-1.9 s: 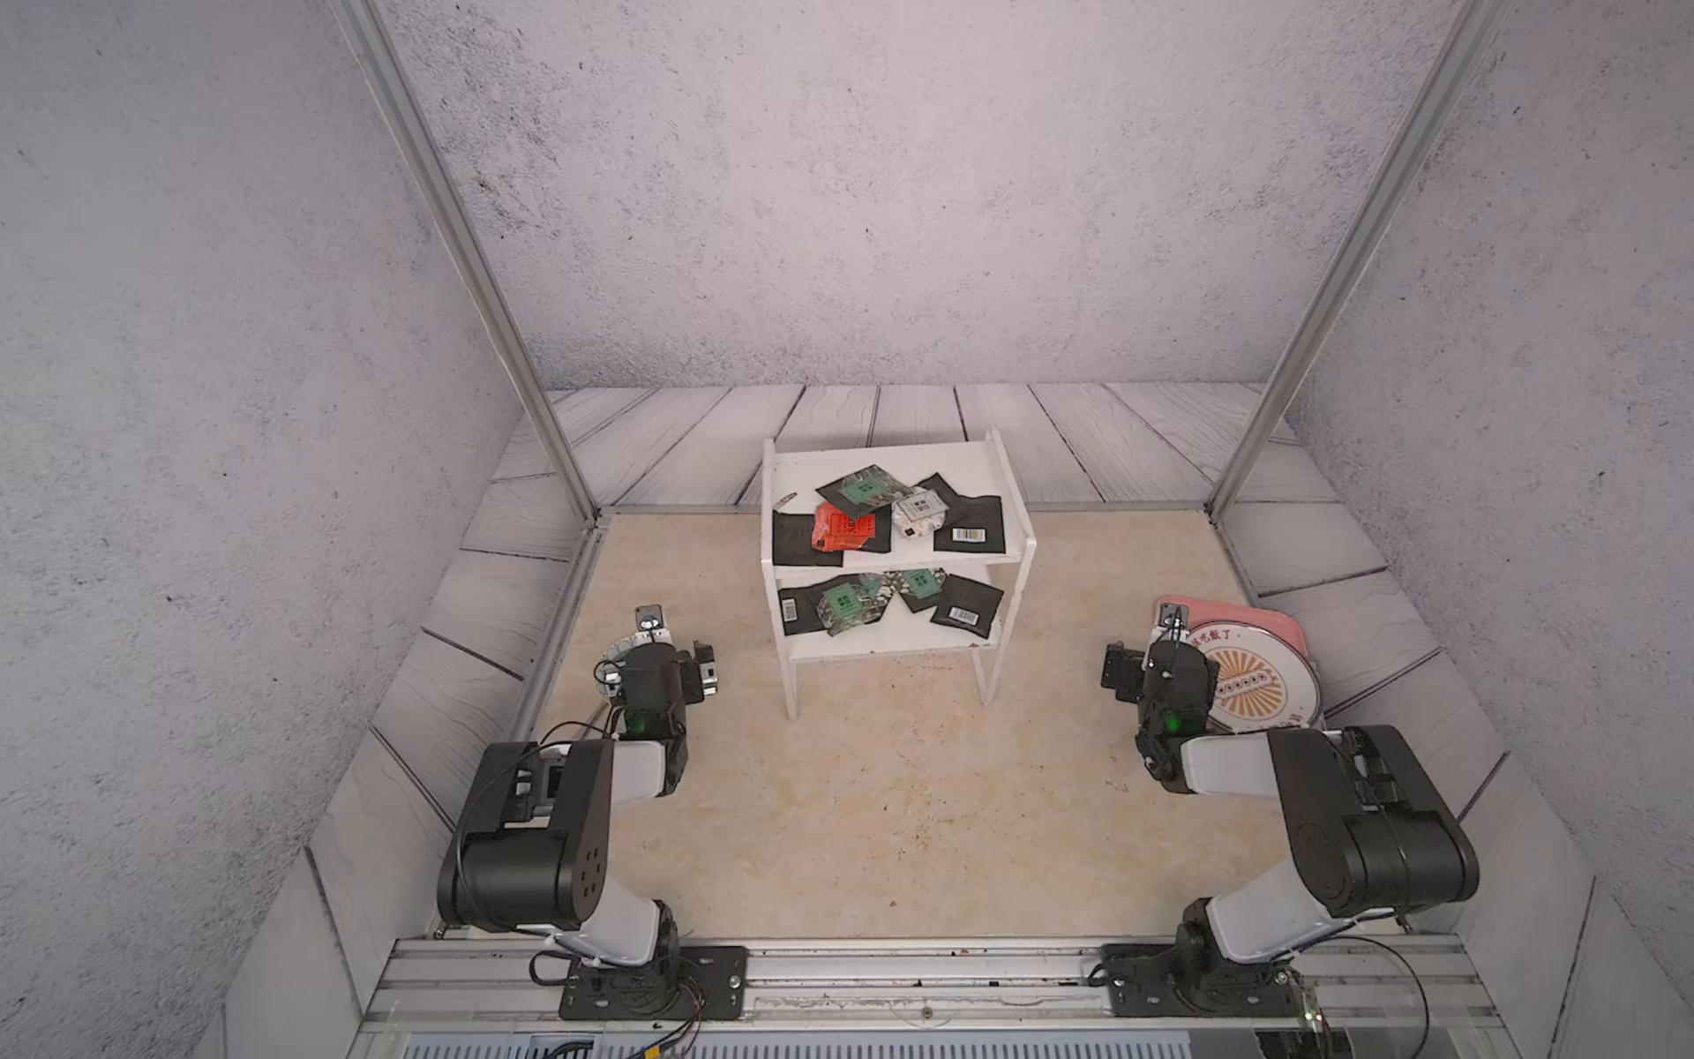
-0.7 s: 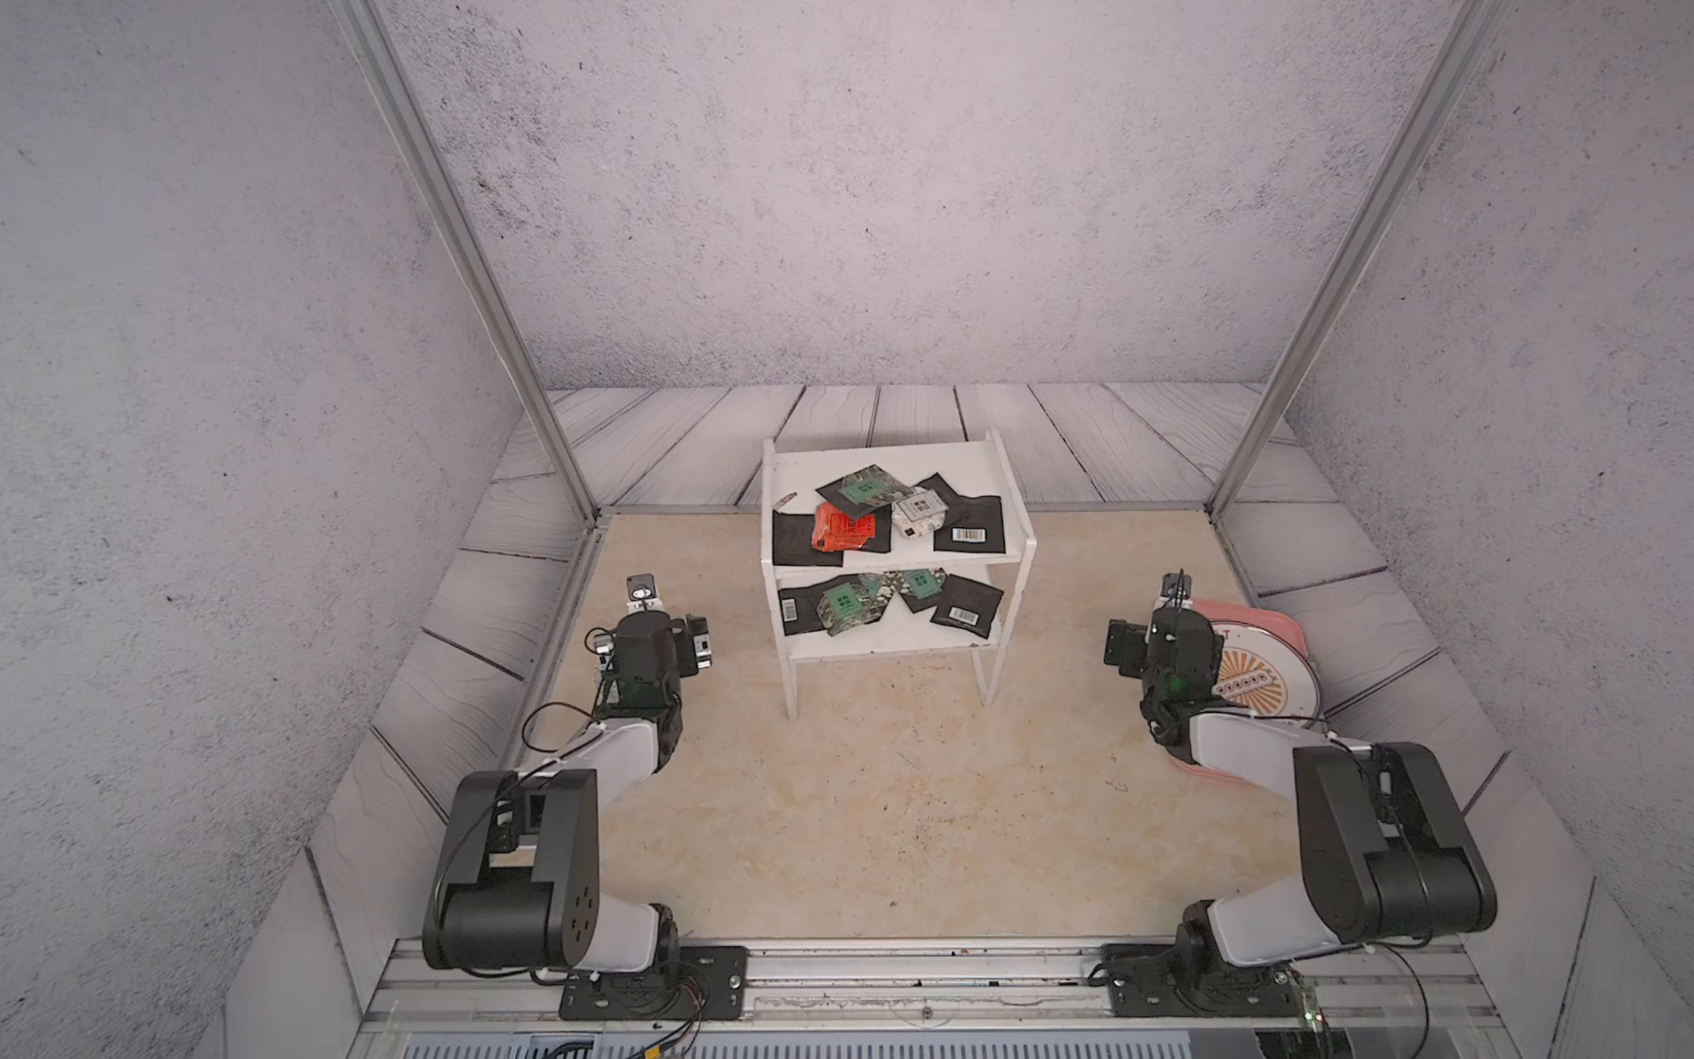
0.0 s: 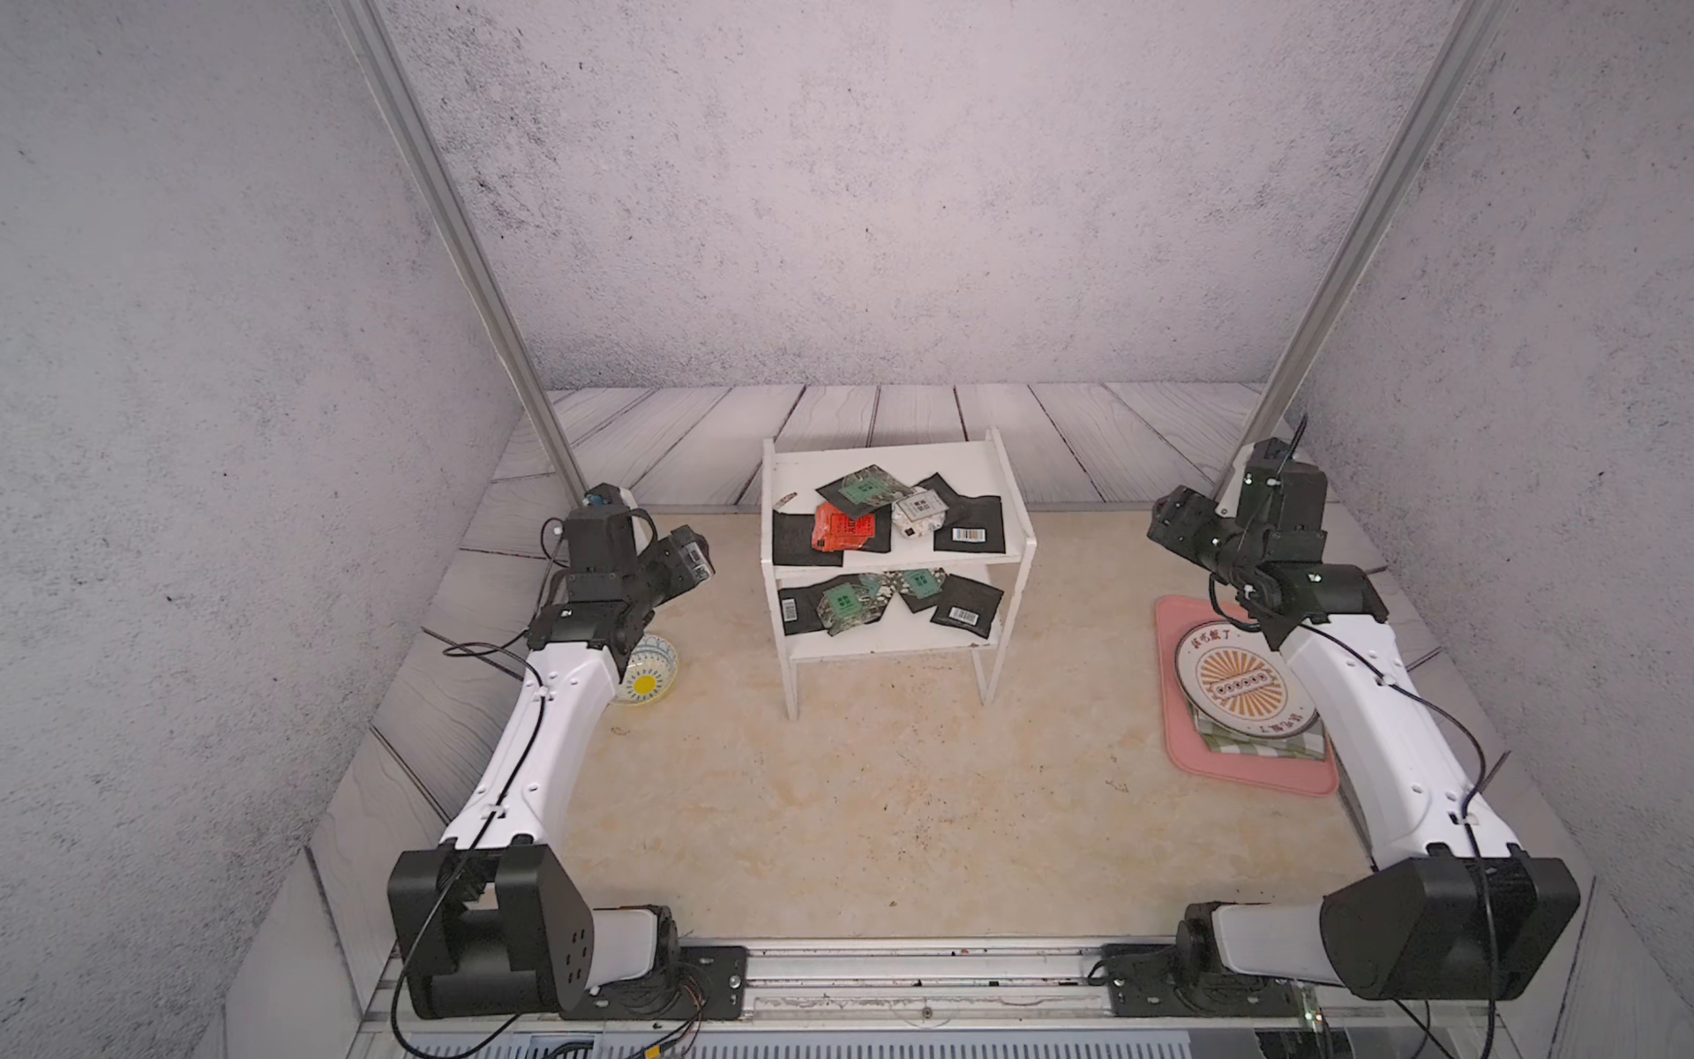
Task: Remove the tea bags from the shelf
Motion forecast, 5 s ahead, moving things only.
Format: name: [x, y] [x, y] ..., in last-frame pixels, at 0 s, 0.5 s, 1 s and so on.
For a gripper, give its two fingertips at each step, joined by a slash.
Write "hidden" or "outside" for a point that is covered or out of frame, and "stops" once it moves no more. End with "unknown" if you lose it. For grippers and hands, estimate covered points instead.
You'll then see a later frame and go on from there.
robot's left gripper: [654, 568]/[703, 542] [693, 551]/[728, 524] [719, 545]/[750, 517] [739, 556]/[767, 531] stops
robot's right gripper: [1157, 505]/[1206, 530] [1112, 487]/[1150, 503] [1013, 475]/[1051, 479] [967, 492]/[1004, 493] [945, 495]/[982, 495] [922, 500]/[957, 495] [931, 496]/[959, 489] [941, 497]/[968, 489] [935, 502]/[973, 490] [909, 508]/[954, 485] [899, 536]/[943, 508]

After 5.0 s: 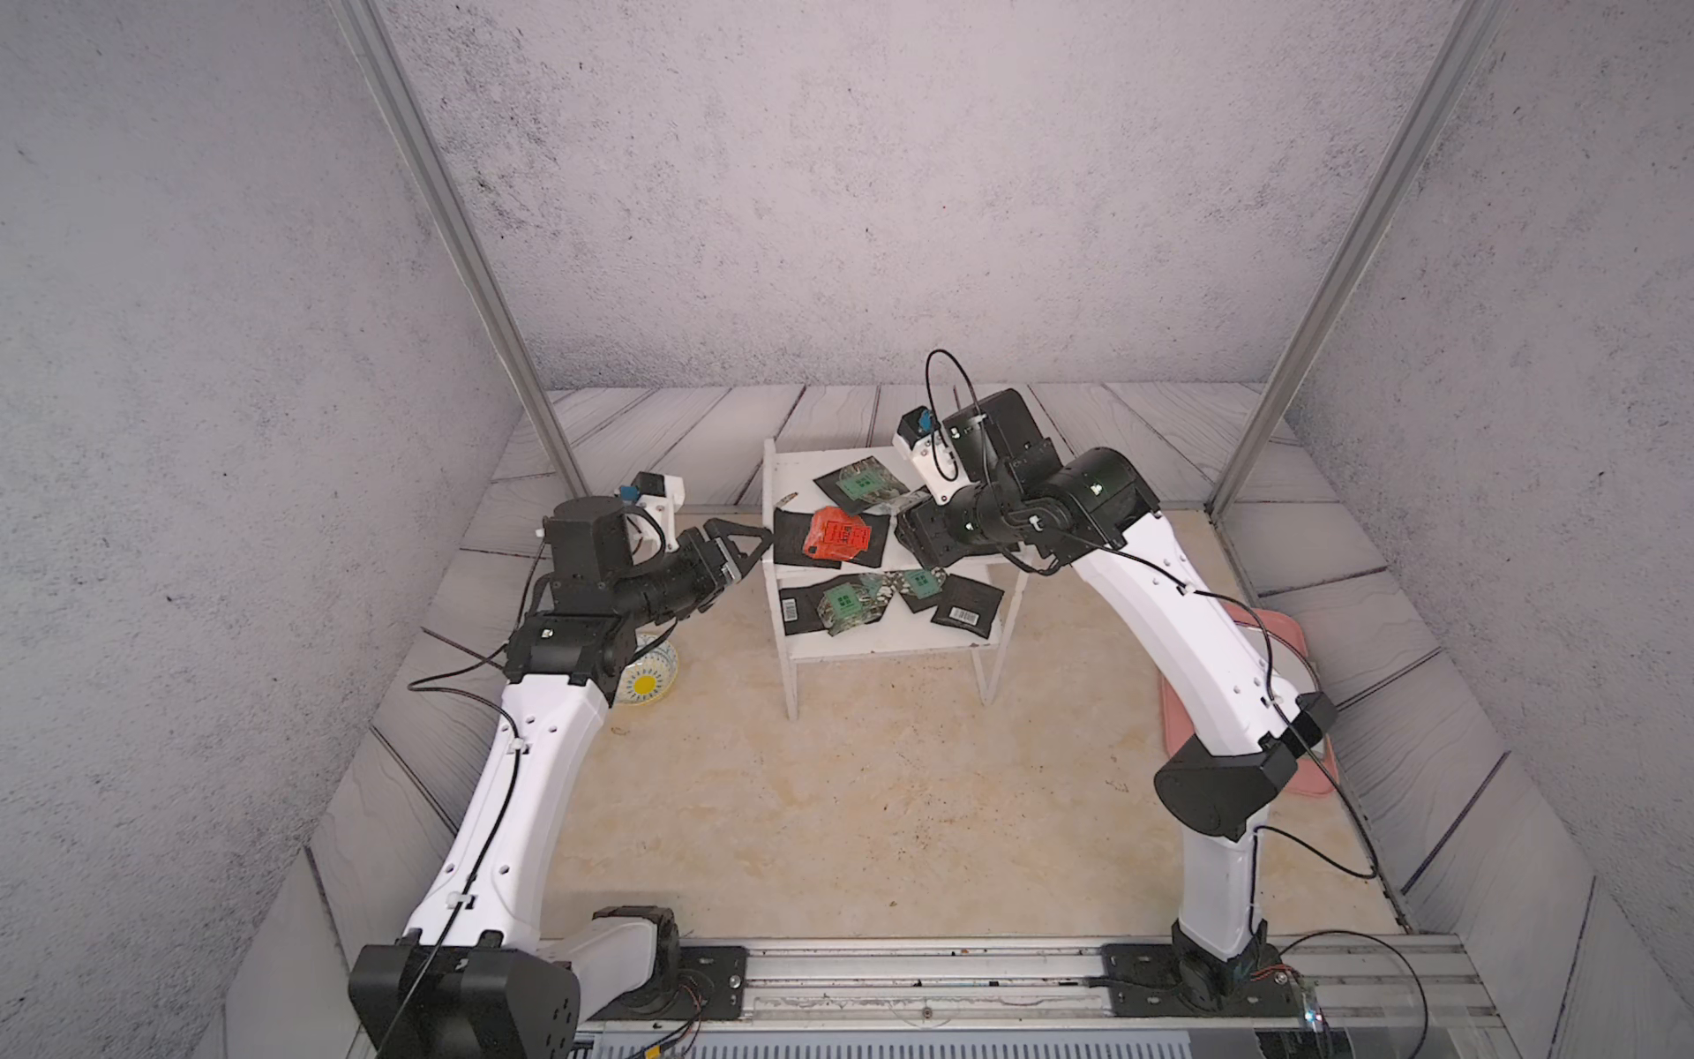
black tea bag with white label: [921, 511] [921, 511] [924, 506] [927, 499] [929, 495] [929, 495] [931, 495] [934, 492] [937, 488] stops
robot's right gripper: [899, 536]/[943, 508] [904, 532]/[939, 511] [911, 525]/[932, 513] [917, 520]/[926, 516] [919, 514]/[922, 513] [900, 500]/[944, 480] [906, 505]/[955, 487] [906, 499]/[943, 486] [920, 496]/[935, 490] [918, 481]/[925, 478] [910, 471]/[916, 469]

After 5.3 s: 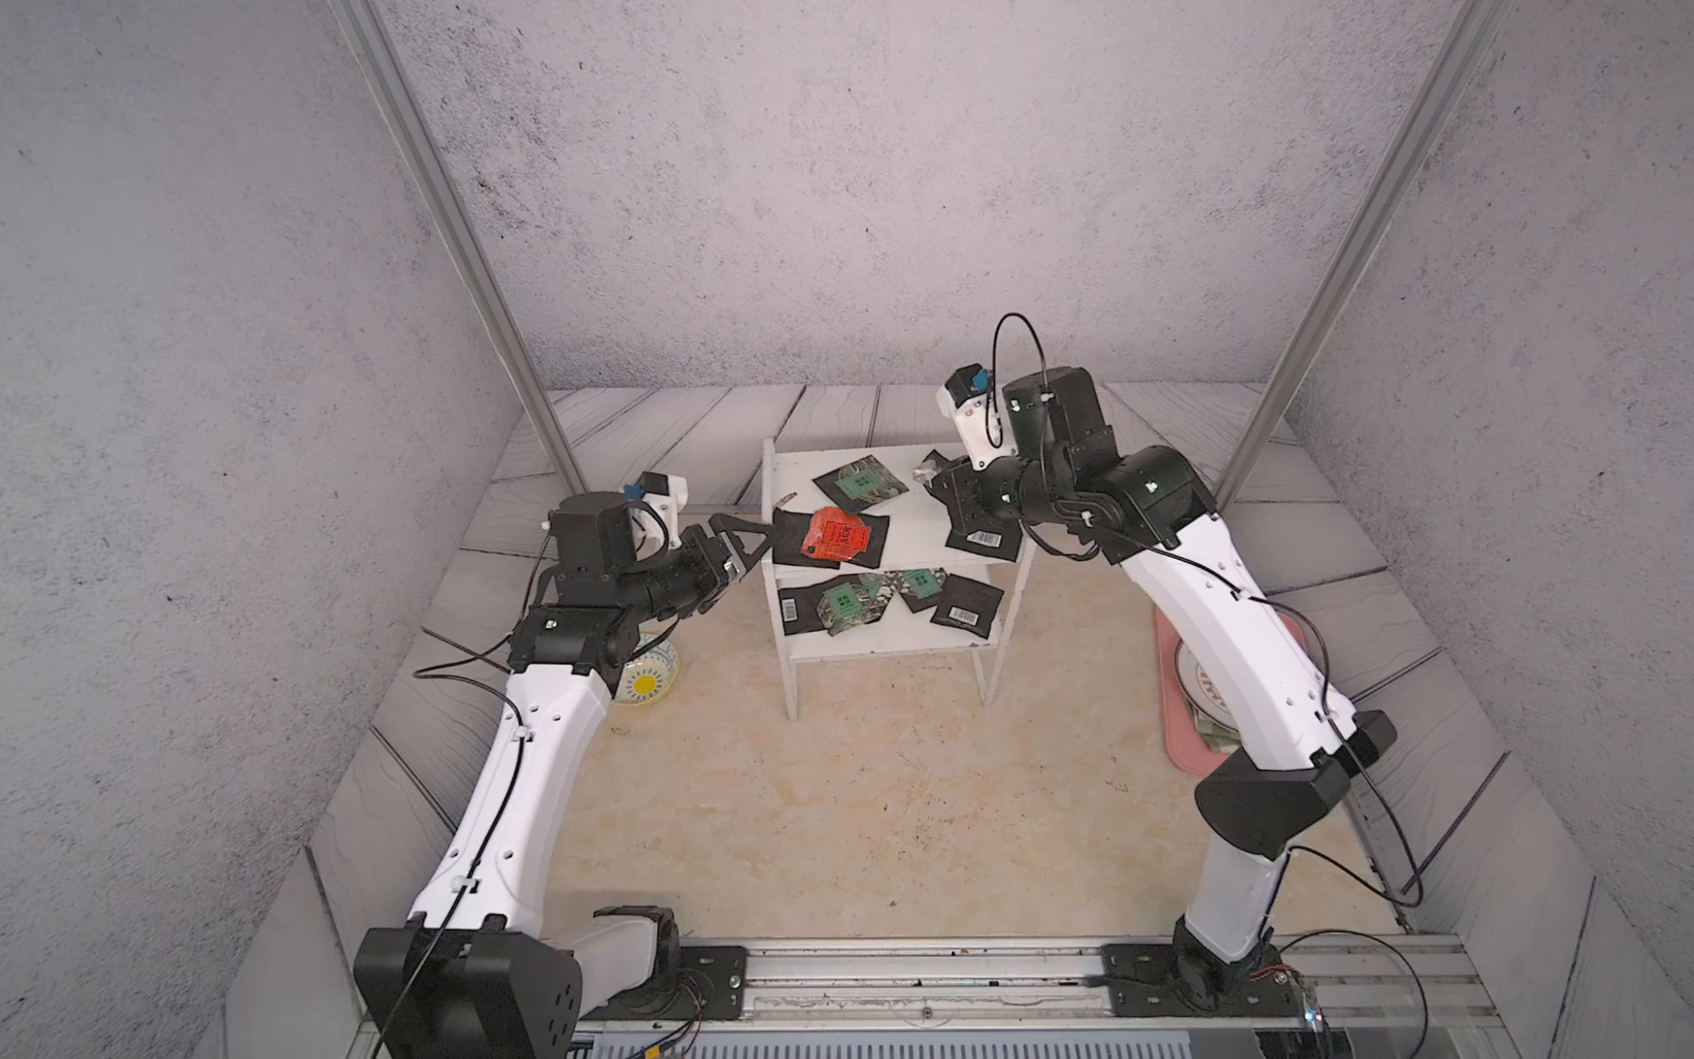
black tea bag with white label: [940, 474] [996, 504] [1050, 559] [1101, 651] hidden hidden hidden [1083, 765] stops
robot's left gripper: [748, 561]/[776, 533] [747, 566]/[779, 534] [740, 578]/[773, 549] [743, 659]/[778, 630] [748, 697]/[785, 668] [751, 698]/[787, 670] [752, 698]/[788, 669] [751, 698]/[787, 669] [743, 676]/[780, 651] [732, 619]/[777, 592] [727, 600]/[770, 573]
robot's right gripper: [934, 485]/[939, 482] [984, 507]/[990, 504] [1063, 564]/[1070, 562] [1098, 658]/[1104, 658] [1094, 704]/[1100, 704] [1090, 732]/[1096, 733] [1074, 757]/[1092, 761] [1066, 739]/[1098, 746] [1079, 664]/[1119, 670] [1061, 559]/[1111, 557] [987, 514]/[1034, 507]

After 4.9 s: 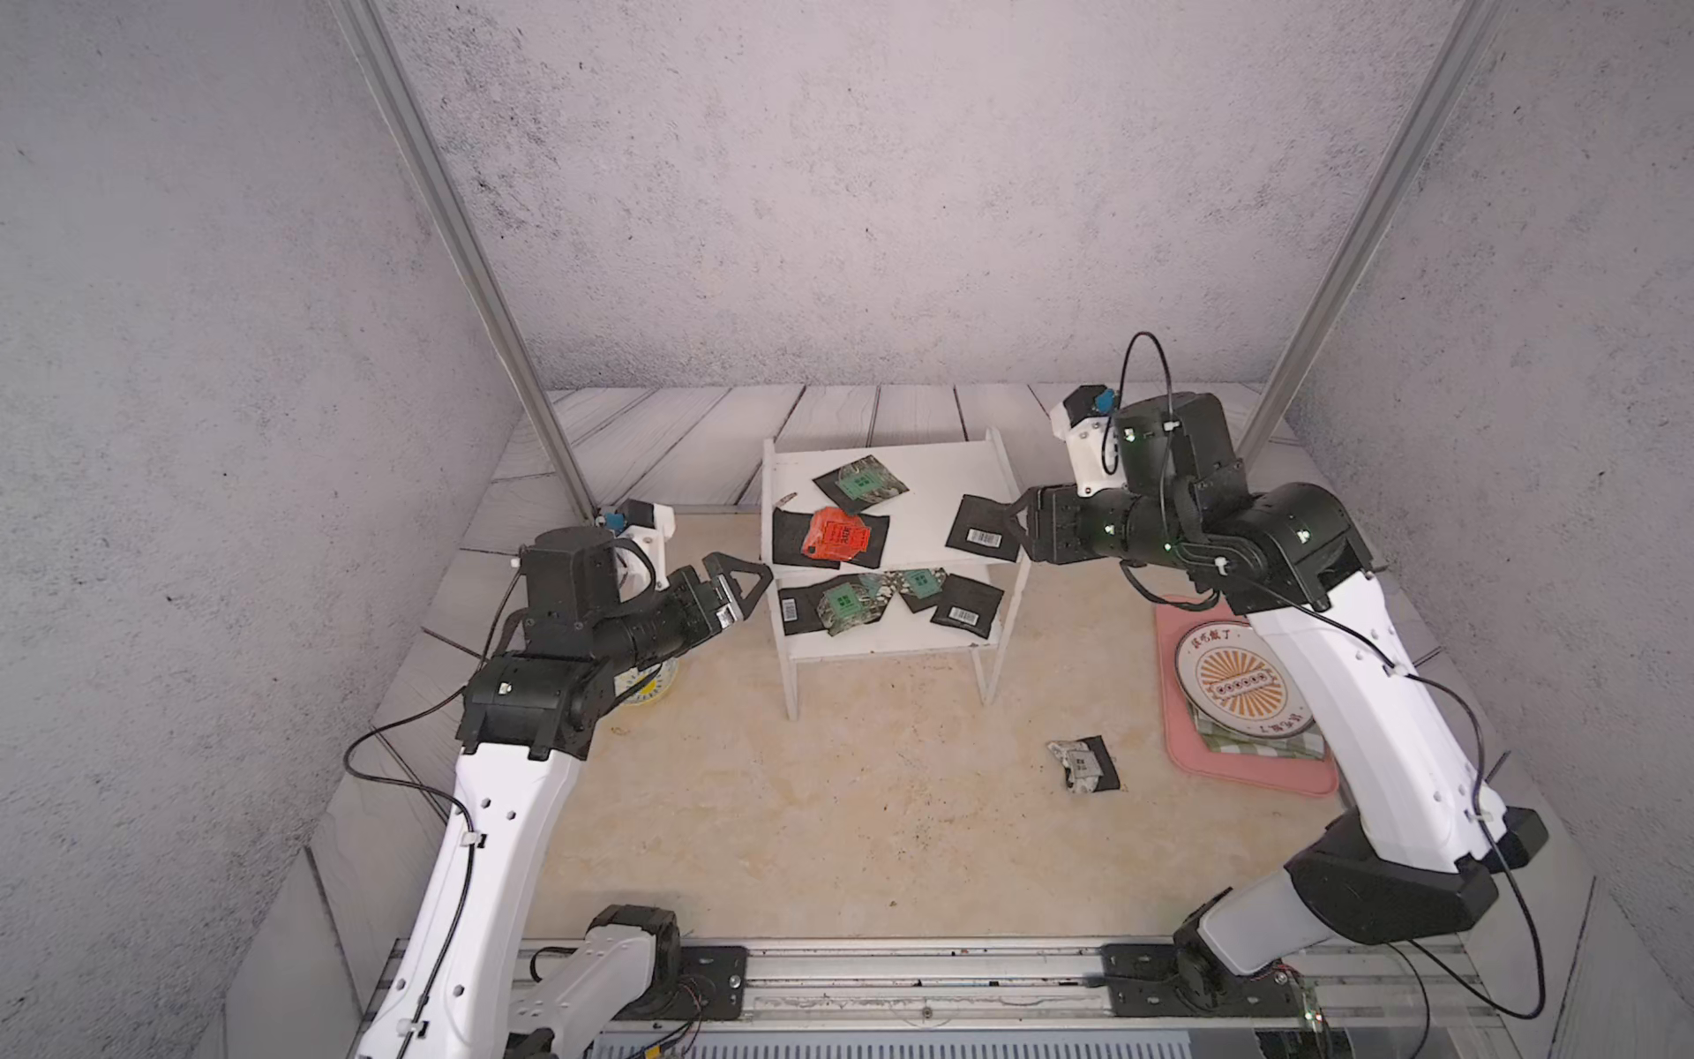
robot's right gripper: [1006, 517]/[1053, 510] [943, 533]/[987, 521] [923, 549]/[965, 536] [902, 532]/[945, 517] [910, 552]/[954, 529] [911, 567]/[952, 540] [912, 575]/[950, 544] [918, 562]/[961, 526] [942, 580]/[984, 540] [946, 567]/[970, 545] [950, 560]/[956, 554]

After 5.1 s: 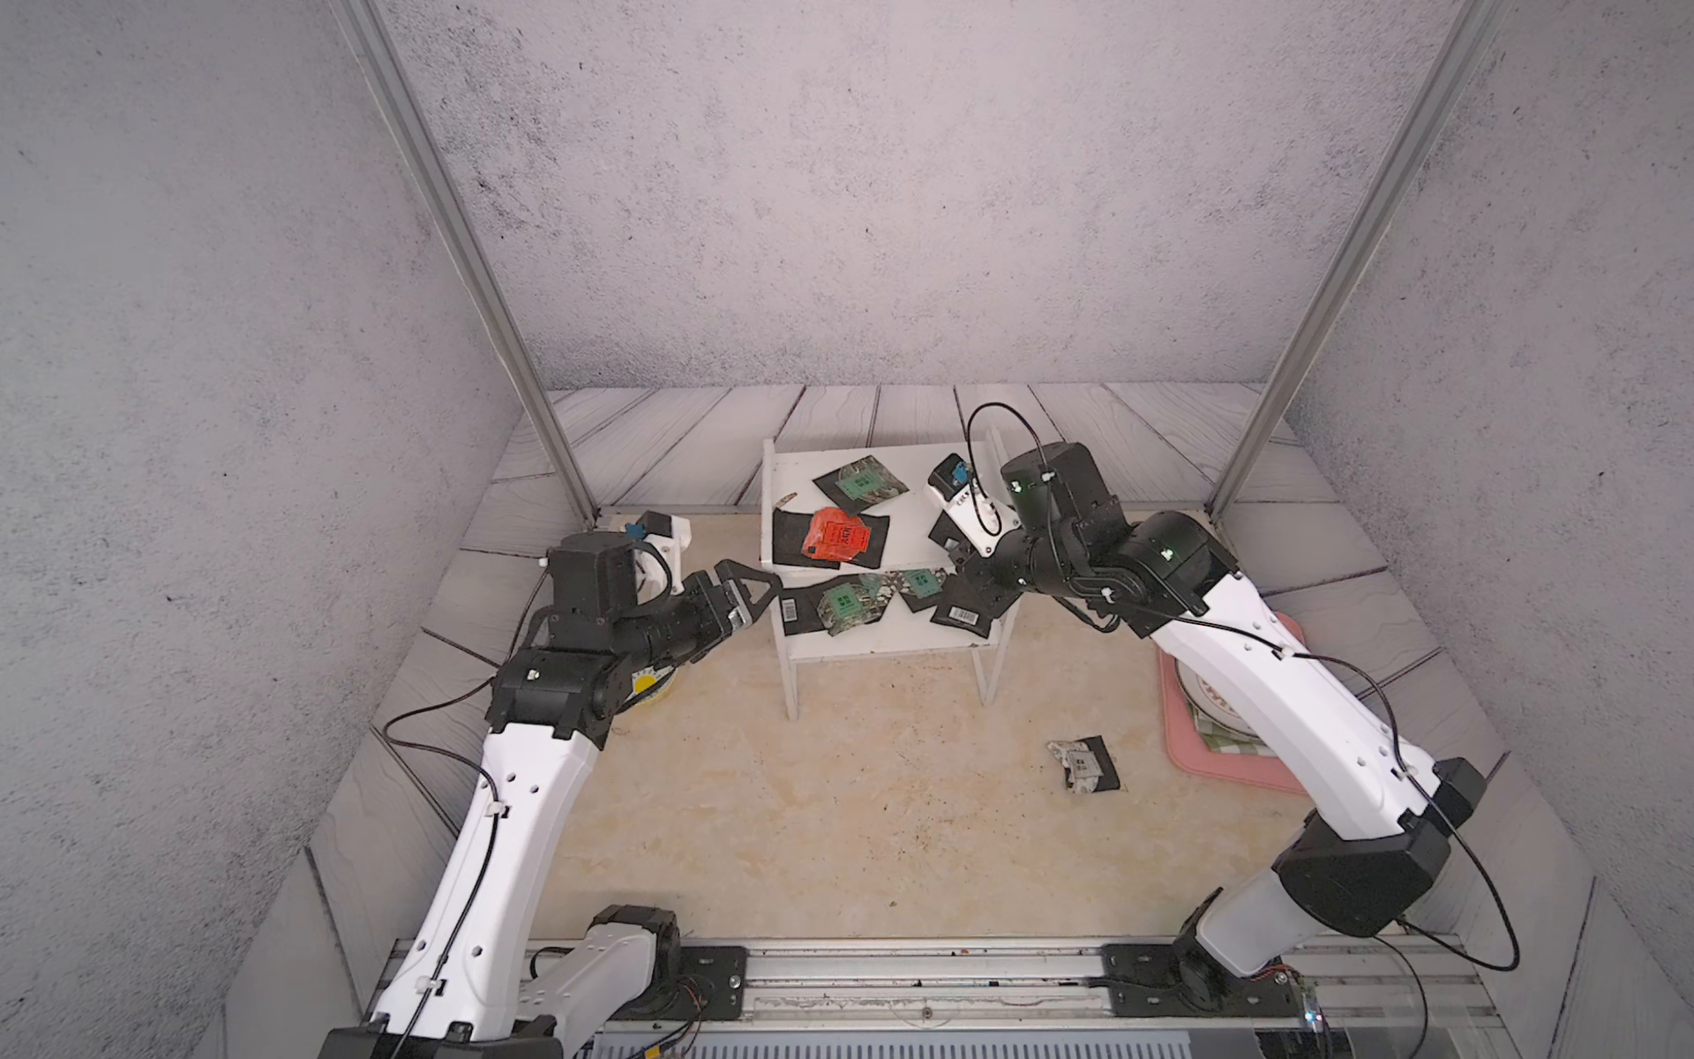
green tea bag with black barcode back: [963, 537] [953, 520] [947, 509] [1004, 527] [1052, 639] [1050, 724] [1044, 763] [1044, 772] stops
robot's left gripper: [742, 609]/[780, 582] [743, 609]/[780, 582] [742, 609]/[780, 582] [738, 610]/[781, 587] [743, 653]/[789, 633] [750, 695]/[795, 672] [753, 693]/[796, 670] [753, 693]/[796, 668] [754, 697]/[797, 672] [753, 695]/[796, 671] [732, 648]/[776, 626]
robot's right gripper: [951, 559]/[954, 555] [945, 526]/[946, 525] [969, 496]/[971, 494] [1028, 525]/[1030, 523] [1079, 630]/[1081, 630] [1068, 726]/[1070, 726] [1055, 746]/[1057, 746] [1065, 772]/[1067, 772] [1071, 765]/[1080, 767] [1071, 744]/[1092, 749] [1074, 644]/[1103, 647]

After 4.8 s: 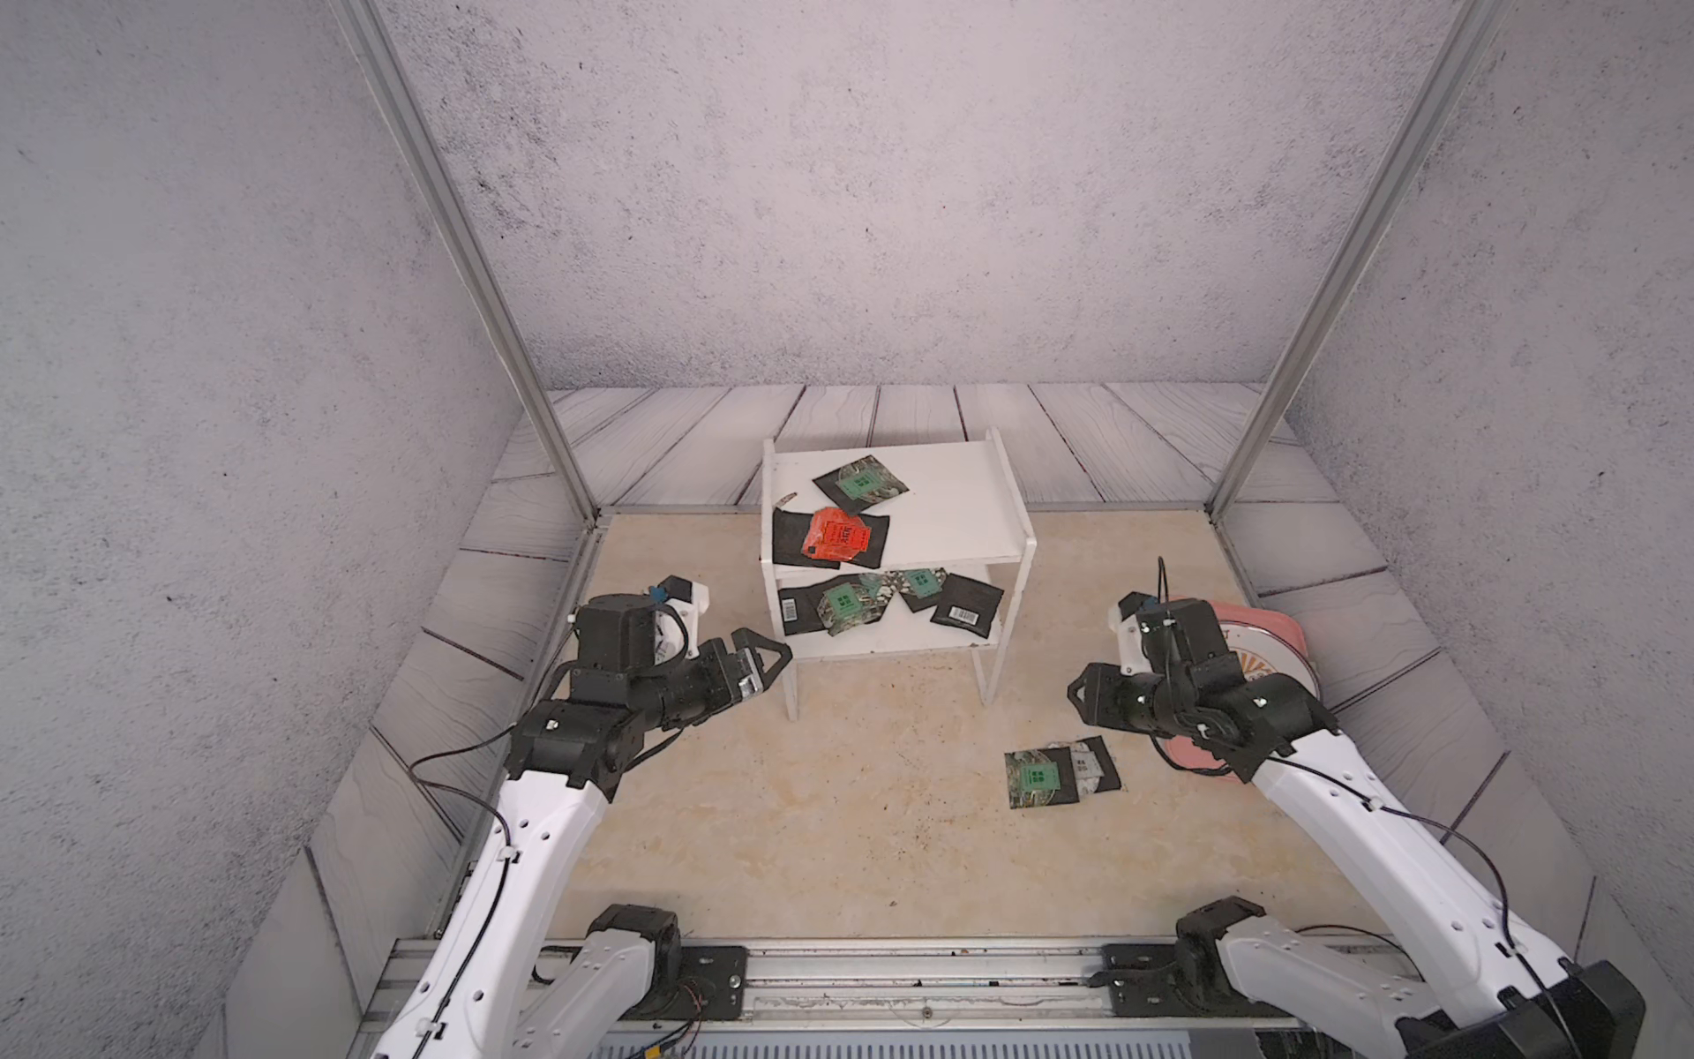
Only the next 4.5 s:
black tea bag with red label: [844, 535] [844, 535] [844, 535] [844, 535] [829, 540] [821, 537] stops
robot's left gripper: [746, 677]/[790, 653] [713, 596]/[756, 577] [714, 566]/[742, 548] [735, 554]/[757, 534] [742, 551]/[760, 532] [746, 542]/[759, 529] [736, 570]/[750, 554] [736, 571]/[754, 549] [733, 564]/[750, 540] [744, 558]/[756, 539]
robot's right gripper: [1070, 692]/[1099, 697] [1027, 591]/[1055, 589] [938, 536]/[951, 534] [881, 540]/[889, 539] [857, 545]/[865, 544] [852, 544]/[859, 543] [847, 544]/[854, 543] stops

